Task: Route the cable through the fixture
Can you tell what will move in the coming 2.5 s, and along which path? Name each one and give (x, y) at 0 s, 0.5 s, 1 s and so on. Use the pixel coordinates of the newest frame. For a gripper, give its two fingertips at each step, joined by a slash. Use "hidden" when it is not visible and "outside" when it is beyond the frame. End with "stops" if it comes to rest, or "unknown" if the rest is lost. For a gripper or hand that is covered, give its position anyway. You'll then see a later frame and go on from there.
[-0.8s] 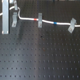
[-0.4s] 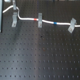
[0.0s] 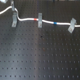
white cable: (35, 19) (36, 19) (37, 19) (39, 18) (39, 20) (39, 19)
robot gripper: (14, 11)/(14, 9) (12, 11)/(13, 10) (11, 12)/(12, 10) (9, 12)/(10, 10) (9, 14)/(11, 12) (9, 15)/(11, 13)

